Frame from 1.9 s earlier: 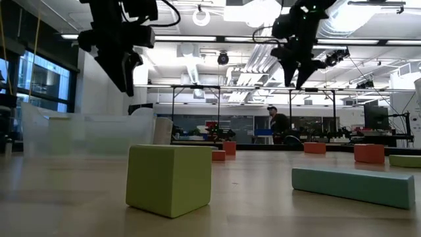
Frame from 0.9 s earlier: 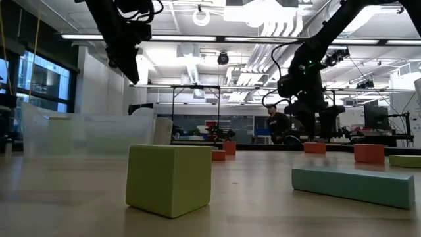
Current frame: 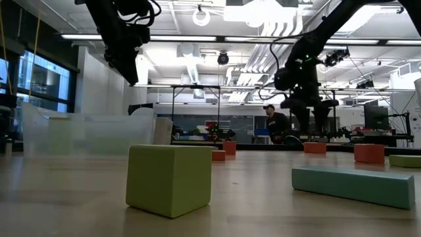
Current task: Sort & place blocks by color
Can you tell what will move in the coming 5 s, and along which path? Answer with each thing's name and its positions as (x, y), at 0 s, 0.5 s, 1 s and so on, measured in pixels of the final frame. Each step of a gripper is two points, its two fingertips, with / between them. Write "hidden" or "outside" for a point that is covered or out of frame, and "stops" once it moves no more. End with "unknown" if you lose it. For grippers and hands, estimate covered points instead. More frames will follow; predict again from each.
robot's right gripper: (307, 133)/(319, 132) (312, 143)/(324, 141) (314, 144)/(326, 143) (314, 144)/(326, 142) (308, 132)/(318, 132) (309, 131)/(318, 131) (314, 131)/(323, 130) (312, 137)/(321, 136) (300, 118)/(309, 119) (280, 98)/(288, 99) (283, 97)/(291, 98)

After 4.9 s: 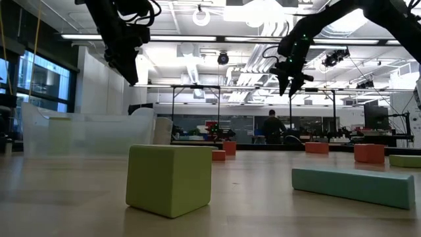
robot's right gripper: (281, 96)/(289, 97) (290, 112)/(298, 114) (298, 124)/(307, 125) (320, 138)/(330, 139) (314, 138)/(323, 139) (311, 140)/(321, 140) (311, 141)/(321, 141) (292, 121)/(300, 123) (278, 108)/(283, 111) (258, 103)/(262, 108) (243, 95)/(246, 102)

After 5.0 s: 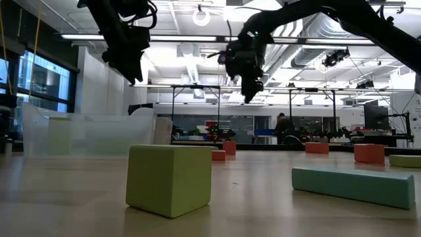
red cube: (229, 148) (229, 148) (229, 148) (229, 148) (229, 148) (229, 148) (201, 117) (168, 82) (152, 89) hidden hidden
robot's left gripper: (136, 81)/(141, 82) (136, 82)/(141, 82) (136, 82)/(141, 82) (136, 82)/(141, 82) (136, 82)/(141, 82) (136, 82)/(141, 82) (136, 82)/(140, 82) (121, 76)/(125, 77) (117, 65)/(122, 65) stops
robot's right gripper: (243, 95)/(246, 102) (231, 94)/(230, 99) (225, 113)/(225, 117) (227, 136)/(227, 138) (231, 148)/(231, 149) (229, 148)/(229, 148) (208, 123)/(210, 125) (162, 76)/(166, 80) (147, 84)/(152, 87) (148, 113)/(153, 116) (146, 115)/(155, 120)

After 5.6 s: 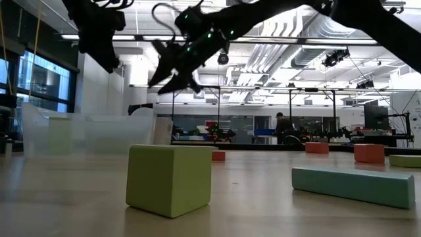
robot's left gripper: (112, 70)/(115, 66) (95, 73)/(97, 66) (77, 60)/(79, 47) (27, 56)/(18, 38) (10, 90)/outside (26, 109)/(8, 112) (37, 107)/(24, 111) (47, 79)/(40, 75) (94, 55)/(97, 49) (119, 36)/(122, 30) (121, 38)/(123, 36)
robot's right gripper: (150, 86)/(157, 93) (165, 60)/(172, 67) (176, 51)/(183, 58) (182, 56)/(189, 63) (184, 59)/(191, 65) (185, 60)/(192, 66) (186, 61)/(193, 67) (188, 63)/(195, 70) (194, 69)/(206, 78) (202, 89)/(217, 96) (197, 119)/(214, 124)

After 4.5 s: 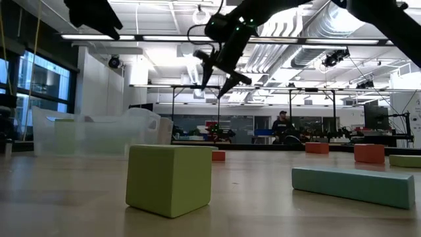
flat grey-blue block: (209, 149) (209, 149) (209, 149) (209, 149) (209, 149) (211, 149) (215, 145) (220, 142) (227, 111) (236, 78) (268, 69)
robot's left gripper: (120, 36)/(122, 30) (121, 39)/(123, 36) (120, 41)/(123, 40) (120, 43)/(123, 42) stops
robot's right gripper: (202, 91)/(216, 98) (197, 121)/(214, 126) (200, 143)/(218, 147) (205, 146)/(221, 149) (203, 145)/(217, 148) (207, 146)/(221, 149) (210, 151)/(223, 153) (219, 148)/(226, 149) (216, 111)/(222, 112) (238, 80)/(244, 80) (266, 70)/(271, 69)

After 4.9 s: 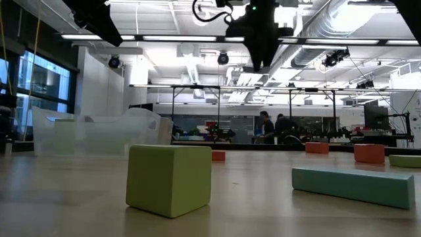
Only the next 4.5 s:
flat grey-blue block: (256, 70) (299, 65) (360, 42) hidden hidden hidden hidden hidden hidden hidden
robot's right gripper: (259, 71)/(264, 70) (301, 67)/(308, 67) (365, 40)/(373, 44) outside outside outside outside outside outside outside

